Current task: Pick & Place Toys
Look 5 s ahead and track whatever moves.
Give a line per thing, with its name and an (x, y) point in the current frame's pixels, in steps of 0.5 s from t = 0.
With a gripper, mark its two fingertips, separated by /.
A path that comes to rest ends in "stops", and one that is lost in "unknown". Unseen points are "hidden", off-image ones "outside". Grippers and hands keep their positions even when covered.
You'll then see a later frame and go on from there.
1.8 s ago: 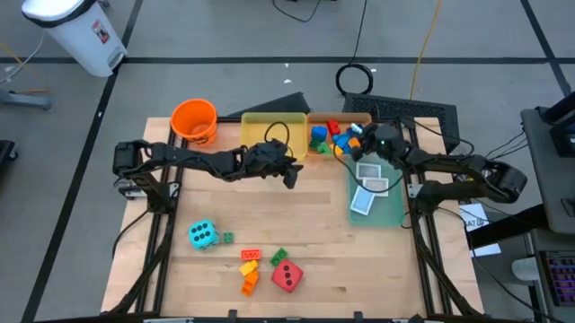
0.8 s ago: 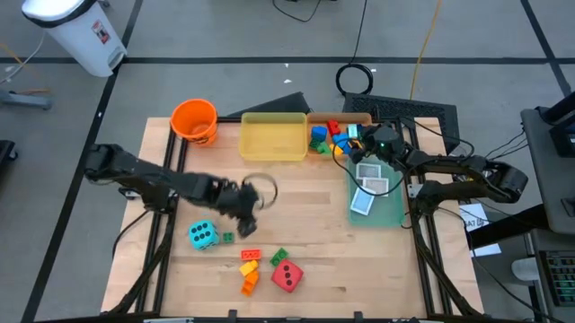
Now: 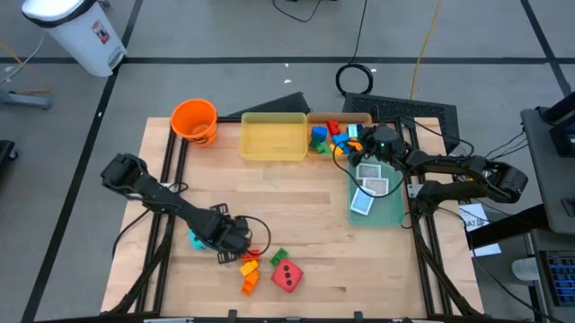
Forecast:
small green brick: hidden hidden hidden (273, 211) (302, 186) (312, 181) (312, 180) (312, 180) (317, 172) (338, 140) (340, 136)
robot's left gripper: (226, 227)/(228, 240) (225, 232)/(226, 245) (230, 231)/(232, 238) (270, 207)/(271, 215) (306, 179)/(307, 188) (314, 177)/(315, 186) (314, 177)/(315, 186) (314, 178)/(315, 187) (313, 176)/(315, 189) stops
robot's right gripper: (345, 142)/(355, 131) (345, 142)/(355, 131) (344, 141)/(355, 130) (336, 147)/(345, 134) (323, 174)/(324, 156) (324, 185)/(322, 167) (309, 188)/(307, 172) (309, 186)/(307, 175) (310, 179)/(310, 174) (338, 141)/(341, 138) (340, 142)/(348, 133)

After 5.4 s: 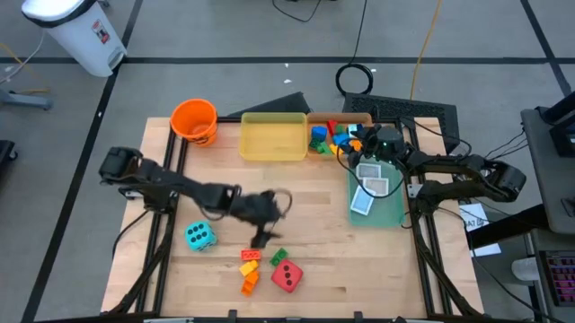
red-orange brick: (251, 255) hidden (251, 255) (251, 245) (252, 239) (253, 235) (252, 233) (255, 235) (260, 218) (280, 204) (301, 190)
yellow brick: (249, 267) (249, 267) (249, 267) hidden hidden (234, 249) stops
orange stepped brick: (250, 284) (250, 284) (250, 283) (259, 263) (264, 252) stops
robot's left gripper: (287, 216)/(285, 234) (255, 260)/(255, 275) (251, 295)/(251, 295) (254, 277)/(254, 278) (259, 247)/(259, 247) (248, 226)/(253, 238) (243, 220)/(247, 240) (253, 227)/(254, 238) (256, 216)/(257, 224) (286, 183)/(289, 191) (310, 178)/(312, 186)
robot's right gripper: (340, 143)/(349, 133) (338, 145)/(346, 135) (336, 146)/(344, 136) (333, 148)/(340, 138) (333, 149)/(340, 138) (333, 149)/(340, 138) (333, 149)/(340, 138) (333, 149)/(340, 138) (333, 149)/(340, 137) (325, 167)/(327, 152) (317, 178)/(317, 163)

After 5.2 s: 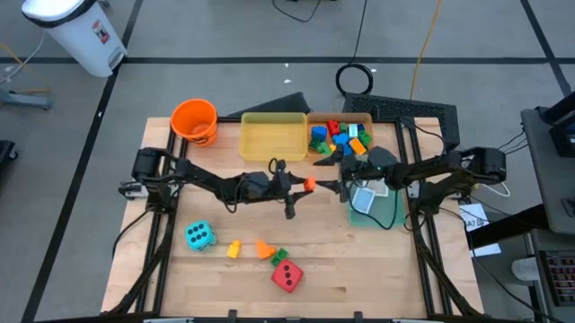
red-orange brick: (309, 184) (310, 179) (310, 182) (310, 185) (333, 147) (333, 145) stops
yellow brick: (234, 249) (234, 249) (234, 249) (234, 249) (234, 249) (234, 249) (234, 249) (234, 249) (236, 248) (238, 239) (241, 225)
robot's left gripper: (311, 180)/(313, 188) (312, 176)/(314, 185) (312, 182)/(314, 190) (312, 184)/(313, 193) (307, 176)/(312, 193) (307, 176)/(313, 192) (307, 176)/(313, 192) (288, 212)/(288, 230) (235, 253)/(245, 264) (244, 225)/(255, 237) (232, 214)/(245, 224)
robot's right gripper: (314, 183)/(313, 167) (321, 186)/(316, 171) (309, 191)/(306, 174) (307, 187)/(306, 181) (326, 150)/(328, 146) (346, 129)/(351, 125) (335, 132)/(342, 126) (329, 140)/(335, 134) stops

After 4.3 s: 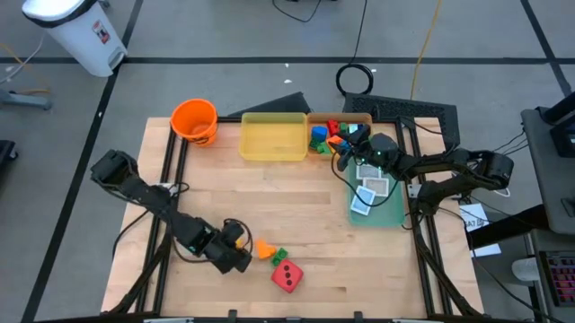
yellow brick: (237, 245) (240, 231) (242, 216) (242, 214) (250, 208) (287, 187) (296, 185) (305, 183) (308, 184) stops
robot's left gripper: (234, 248)/(246, 257) (243, 215)/(255, 226) (230, 215)/(243, 225) (233, 213)/(245, 223) (241, 212)/(246, 216) (291, 181)/(294, 188) (307, 181)/(309, 188) (312, 181)/(313, 189) (312, 183)/(313, 191) (312, 190)/(313, 198) (312, 187)/(313, 195)
robot's right gripper: (329, 141)/(334, 135) (329, 141)/(334, 135) (329, 142)/(334, 136) (329, 142)/(334, 136) (329, 142)/(334, 136) (321, 163)/(322, 156) (313, 177)/(313, 162) (304, 188)/(303, 176) (305, 186)/(303, 177) (310, 190)/(307, 182) (309, 191)/(307, 187)

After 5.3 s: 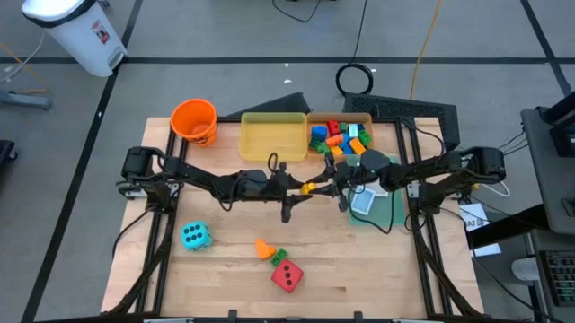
yellow brick: (308, 188) (320, 159) (361, 126) stops
orange stepped brick: (265, 249) (265, 249) (265, 249) (265, 249) (265, 249) (265, 249) hidden (270, 226) (270, 226) hidden (270, 225)
long green brick: (279, 257) (279, 257) (279, 257) (279, 257) (279, 257) (281, 257) (284, 257) (284, 257) (289, 253) (305, 238) (317, 225)
robot's left gripper: (311, 187)/(312, 195) (307, 180)/(312, 194) (307, 180)/(312, 194) (306, 182)/(311, 196) (277, 223)/(277, 237) (269, 244)/(266, 260) (281, 230)/(280, 246) (281, 227)/(280, 239) (271, 272)/(270, 274) (301, 244)/(300, 246) (308, 223)/(308, 225)
robot's right gripper: (308, 188)/(307, 184) (317, 162)/(318, 159) (356, 123)/(358, 121) (347, 126)/(361, 117) (338, 133)/(352, 119) (336, 138)/(349, 125) (336, 138)/(349, 125) (336, 140)/(348, 126) stops

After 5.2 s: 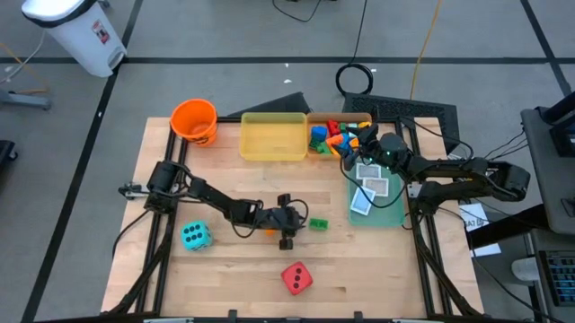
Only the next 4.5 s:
long green brick: (318, 224) (318, 224) (318, 224) (319, 218) (314, 182) (314, 172) (318, 168) (321, 163) (332, 153) (349, 138)
robot's left gripper: (305, 220)/(306, 227) (307, 210)/(308, 229) (316, 215)/(315, 232) (318, 215)/(318, 223) (312, 181)/(313, 189) (312, 170)/(313, 177) (313, 172)/(314, 180) (312, 167)/(314, 179) (296, 166)/(300, 183) (281, 186)/(285, 201)
robot's right gripper: (333, 143)/(344, 129) (333, 143)/(344, 129) (333, 143)/(344, 129) (333, 143)/(345, 129) (328, 175)/(328, 155) (323, 180)/(323, 161) (318, 179)/(317, 165) (318, 173)/(318, 168) (343, 140)/(346, 136) (346, 138)/(359, 127)

